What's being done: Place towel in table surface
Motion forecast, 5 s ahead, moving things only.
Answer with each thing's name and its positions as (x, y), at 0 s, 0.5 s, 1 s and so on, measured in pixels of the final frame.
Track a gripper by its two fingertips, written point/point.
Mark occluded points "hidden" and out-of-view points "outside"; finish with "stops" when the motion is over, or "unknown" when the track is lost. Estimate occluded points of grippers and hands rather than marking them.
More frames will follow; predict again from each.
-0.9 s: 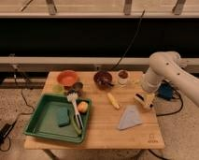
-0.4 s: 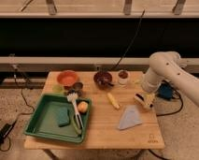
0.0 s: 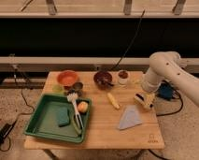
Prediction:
light blue towel: (130, 118) (130, 118) (130, 118) (130, 118) (130, 118) (130, 118) (130, 118) (128, 119) (126, 120) stops
robot's right gripper: (144, 108)/(132, 89) (144, 108)/(132, 89) (144, 108)/(132, 89) (143, 110)/(130, 92) (140, 121)/(125, 104) (138, 124)/(123, 108) (137, 125)/(123, 109) (137, 126)/(123, 111) (134, 122)/(127, 115) (132, 117)/(131, 116) (133, 114)/(132, 113)

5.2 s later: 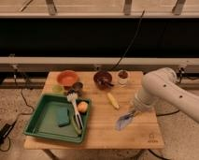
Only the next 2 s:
light blue towel: (124, 121) (117, 127) (111, 133) (107, 134) (105, 134)
robot's right gripper: (132, 115)/(131, 114) (125, 119)/(123, 118) (117, 125)/(115, 124) (116, 130)/(108, 125) (119, 132)/(100, 121)

